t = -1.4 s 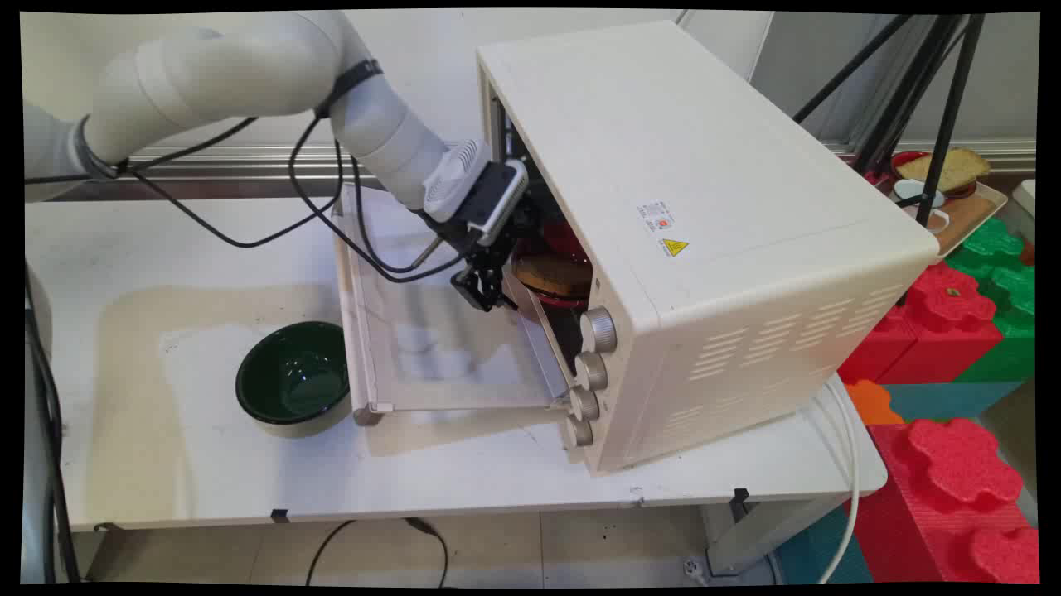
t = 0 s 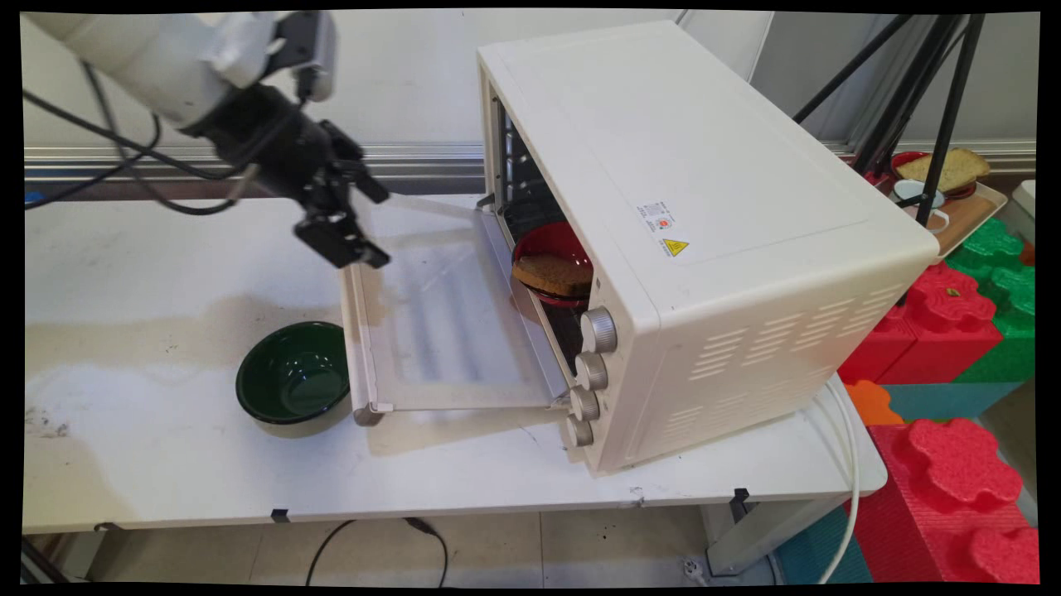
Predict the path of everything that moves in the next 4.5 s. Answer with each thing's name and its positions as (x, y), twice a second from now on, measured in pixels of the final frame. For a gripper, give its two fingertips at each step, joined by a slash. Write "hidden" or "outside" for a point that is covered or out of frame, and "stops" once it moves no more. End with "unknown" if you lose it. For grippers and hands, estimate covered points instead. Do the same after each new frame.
glass oven door with handle: (439, 301) (439, 301) (439, 301) (439, 301) (439, 301) (439, 301) (439, 301) (443, 294) (449, 283) (458, 267)
black robot gripper: (386, 262)/(385, 197) (281, 285)/(277, 219) (263, 300)/(258, 236) (254, 313)/(247, 252) (283, 308)/(274, 250) (308, 302)/(300, 256) (327, 292)/(322, 271) (344, 281)/(340, 271) (360, 268)/(356, 260) (377, 245)/(374, 236)

